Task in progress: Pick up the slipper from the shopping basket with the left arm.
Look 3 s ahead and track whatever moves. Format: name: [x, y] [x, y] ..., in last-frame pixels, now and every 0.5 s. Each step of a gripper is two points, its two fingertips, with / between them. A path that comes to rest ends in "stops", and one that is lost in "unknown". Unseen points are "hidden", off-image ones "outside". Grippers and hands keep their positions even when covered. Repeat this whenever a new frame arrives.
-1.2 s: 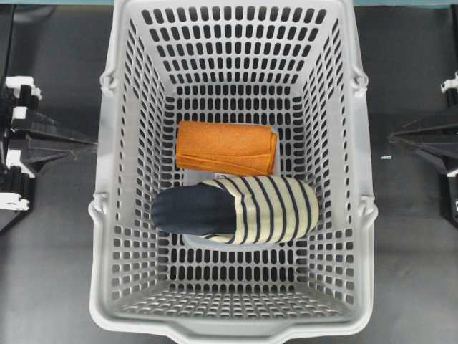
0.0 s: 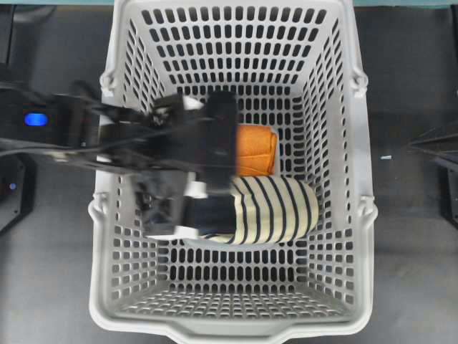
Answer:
striped slipper: [235, 210] [235, 210] [235, 210] [232, 207] [226, 200] [221, 195] [224, 194]
left gripper: [188, 140]/[182, 226] [204, 149]/[201, 231] [220, 159]/[219, 237] [230, 166]/[228, 232] [228, 170]/[223, 212] [227, 166]/[224, 207] [229, 165]/[226, 206]
right gripper: [409, 143]/[409, 146] [408, 146]/[408, 150] [407, 150]/[407, 154] stops

